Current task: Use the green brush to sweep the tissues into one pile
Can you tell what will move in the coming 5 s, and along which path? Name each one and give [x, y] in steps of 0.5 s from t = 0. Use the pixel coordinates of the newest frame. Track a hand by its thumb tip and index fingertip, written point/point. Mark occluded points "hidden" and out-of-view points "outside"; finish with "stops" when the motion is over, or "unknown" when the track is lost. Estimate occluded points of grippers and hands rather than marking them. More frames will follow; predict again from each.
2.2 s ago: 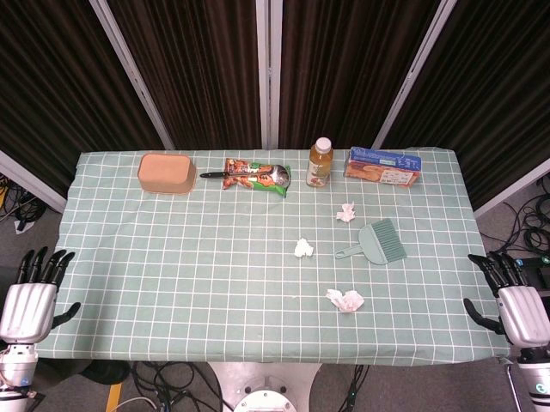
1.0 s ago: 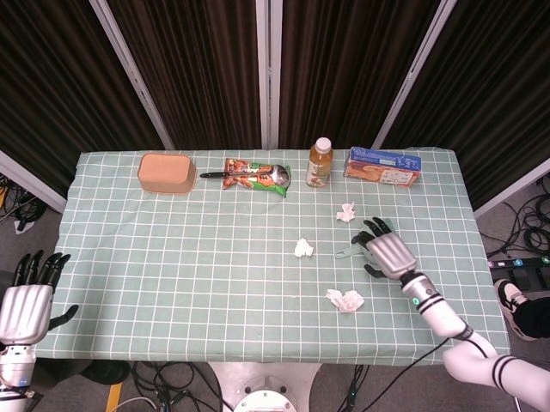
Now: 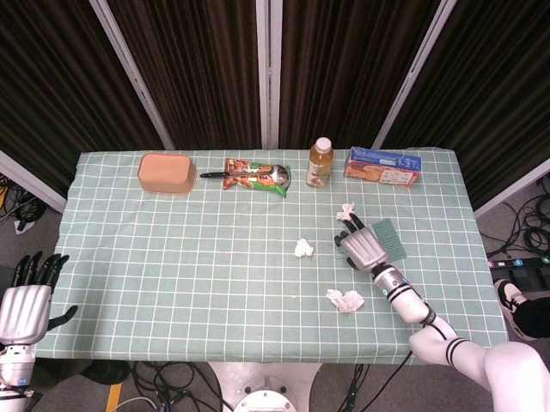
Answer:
green brush: [376, 243] [379, 240] [375, 227] [356, 218] [333, 220] [322, 236] [320, 232] [317, 220] [314, 232] [311, 239] [304, 241]
small crumpled white tissue: [345, 213] [345, 213] hidden hidden hidden hidden hidden hidden hidden [313, 236] [315, 229]
small crumpled white tissue: [303, 248] [303, 248] [303, 248] [303, 248] [303, 248] [303, 248] [303, 248] [303, 248] [299, 254] [294, 259] [294, 259]
right robot hand: [348, 259]/[337, 245] [350, 255]/[341, 243] [345, 239]/[339, 227] [329, 227]/[323, 216] [309, 228]/[303, 217] [304, 243]/[298, 232] [305, 238]/[300, 228] [299, 219]/[295, 209] [300, 224]/[296, 214] [300, 228]/[296, 218] [292, 230]/[288, 220]

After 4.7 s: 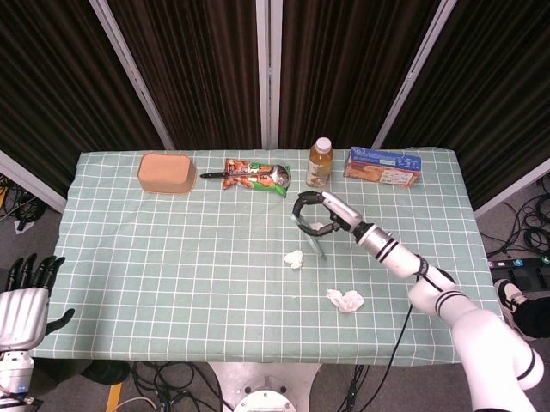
green brush: [309, 236] [303, 240] [310, 232] [304, 253] [329, 284] [362, 336] [359, 303] [352, 289] [336, 281] [308, 259] [299, 248]
small crumpled white tissue: [315, 229] [314, 230] [307, 236] [287, 245] [282, 247] stops
small crumpled white tissue: [294, 259] [294, 259] [294, 259] [292, 263] [291, 264] [291, 264] [291, 264] [291, 264] [291, 264] [284, 261] [279, 260]
large crumpled white tissue: [345, 300] [345, 300] [345, 300] [345, 300] [345, 300] [345, 300] [339, 294] [342, 297] [333, 297] [306, 282] [295, 278]
left robot hand: [73, 310]/[64, 257] [71, 312]/[61, 259] [72, 312]/[63, 259] [73, 312]/[63, 261] [78, 309]/[70, 257] [82, 309]/[76, 257] [82, 311]/[74, 258] stops
right robot hand: [299, 226]/[295, 215] [291, 230]/[287, 220] [296, 220]/[293, 211] [293, 241]/[288, 230] [324, 277]/[317, 265] [355, 331]/[346, 319] [350, 306]/[344, 294] [342, 293]/[338, 281] [322, 283]/[320, 271] [292, 260]/[290, 249] [282, 249]/[279, 238]

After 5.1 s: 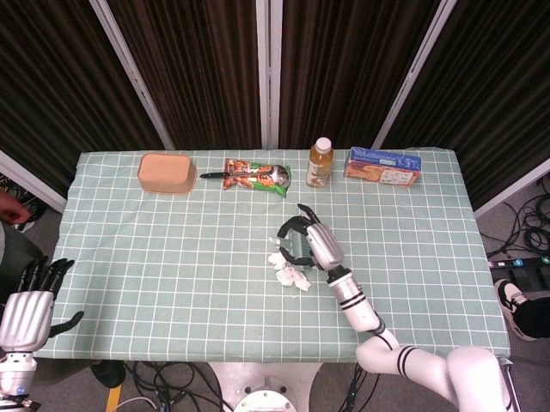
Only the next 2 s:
green brush: [298, 246] [356, 255] [378, 266] stops
left robot hand: [82, 312]/[74, 261] [87, 311]/[79, 260] [89, 310]/[82, 259] [92, 306]/[87, 255] [95, 302]/[92, 251]
right robot hand: [281, 248]/[278, 237] [334, 258]/[331, 247] [363, 268]/[356, 247] [401, 277]/[394, 238] [443, 288]/[443, 243]

